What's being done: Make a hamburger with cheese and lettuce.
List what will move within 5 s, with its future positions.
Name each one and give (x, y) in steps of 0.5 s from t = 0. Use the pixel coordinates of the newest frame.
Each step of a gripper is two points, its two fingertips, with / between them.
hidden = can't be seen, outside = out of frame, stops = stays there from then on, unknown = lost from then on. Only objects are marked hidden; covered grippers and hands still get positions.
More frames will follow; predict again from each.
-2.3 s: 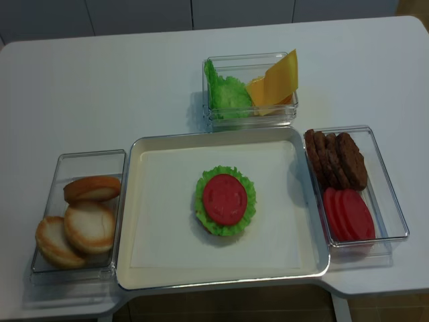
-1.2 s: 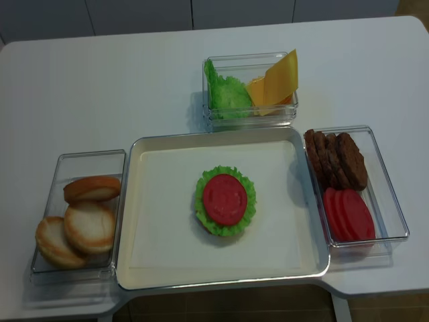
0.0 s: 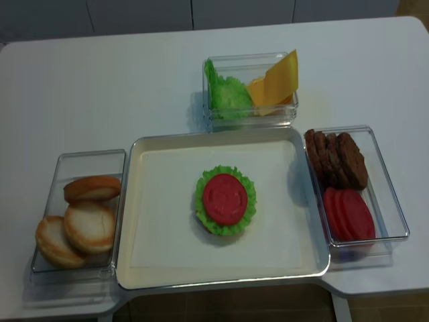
black robot gripper: outside outside outside (298, 129)/(336, 112) (298, 143)/(330, 129) (298, 158)/(323, 146) (304, 156)/(321, 148) (309, 154)/(319, 149) (311, 148)/(320, 144) (312, 143)/(321, 139) (309, 141)/(322, 136)

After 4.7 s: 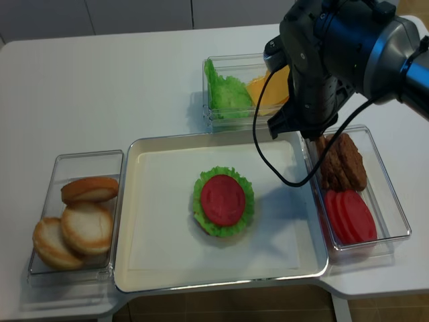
brown burger patty: (322, 156) (317, 159) (315, 160) (315, 160) (317, 160) (321, 151) (329, 129) (325, 121) (283, 144) (260, 159) (243, 171)
black robot gripper: (313, 141)/(321, 137) (306, 141)/(322, 136) (296, 152)/(321, 140) (295, 160)/(320, 148) (308, 156)/(317, 151) (311, 141)/(321, 137) (321, 113)/(333, 110) (321, 105)/(334, 102) (276, 138)/(287, 133) (253, 157)/(263, 151) (235, 172)/(245, 165)

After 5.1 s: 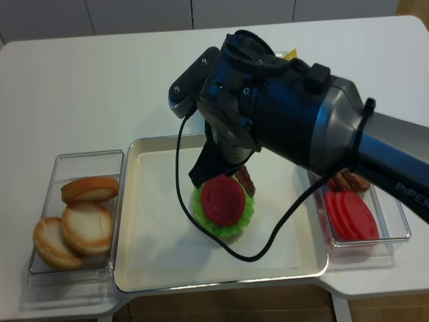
brown burger patty: (241, 173) (240, 180) (237, 178) (240, 180) (242, 183) (242, 182) (240, 172) (233, 178) (233, 179) (234, 180) (232, 183)
black robot gripper: (232, 174)/(242, 168) (231, 181)/(241, 174) (227, 180)/(237, 173) (229, 183)/(239, 176) (230, 186)/(241, 178) (230, 185)/(241, 178) (229, 176)/(240, 169) (223, 179)/(234, 173) (223, 181)/(234, 174) (223, 182)/(233, 176) (218, 189)/(234, 177)

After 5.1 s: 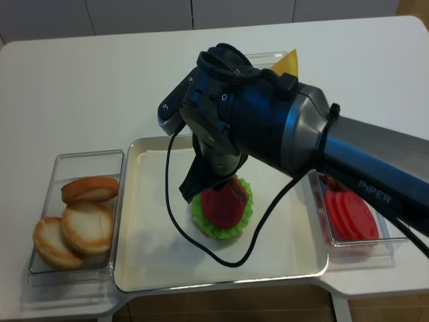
brown burger patty: (232, 183) (225, 190) (217, 203) stops
black robot gripper: (217, 190)/(234, 177) (203, 203)/(237, 174) (210, 193)/(253, 159) (272, 127)/(315, 111) (351, 95)/(383, 93) outside outside outside outside outside outside

